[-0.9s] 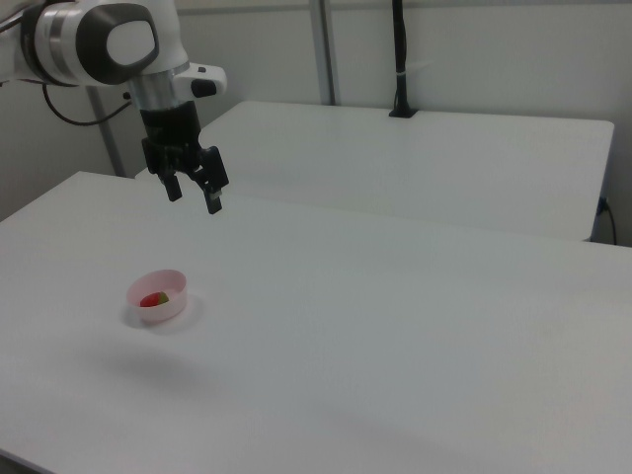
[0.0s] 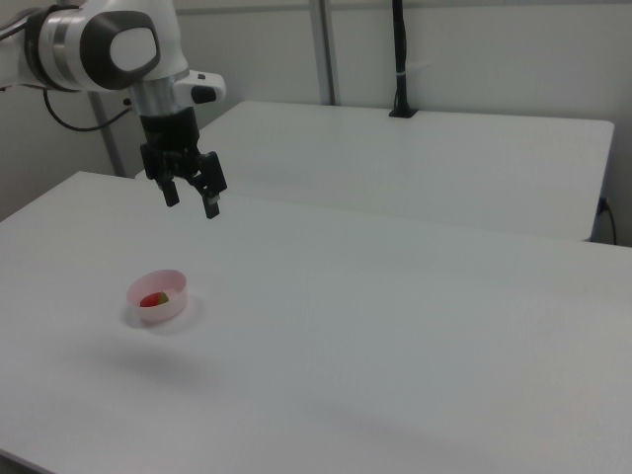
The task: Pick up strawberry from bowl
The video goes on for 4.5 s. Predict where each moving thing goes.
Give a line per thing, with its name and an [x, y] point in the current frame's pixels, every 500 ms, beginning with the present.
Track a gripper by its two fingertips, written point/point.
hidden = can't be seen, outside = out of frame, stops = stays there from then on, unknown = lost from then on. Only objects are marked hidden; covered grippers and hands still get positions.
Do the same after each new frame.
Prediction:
red strawberry: [154, 301] [154, 301] [154, 301] [154, 298] [154, 288] [154, 277] [177, 274] [239, 286] [253, 295] [267, 305]
gripper: [212, 216]/[175, 206] [181, 231]/[150, 220] [158, 268]/[144, 253] [152, 301]/[148, 287] [154, 312]/[150, 299] [157, 303]/[154, 293] [177, 274]/[167, 268] [256, 295]/[240, 290] [272, 305]/[250, 298] [265, 254]/[231, 246]

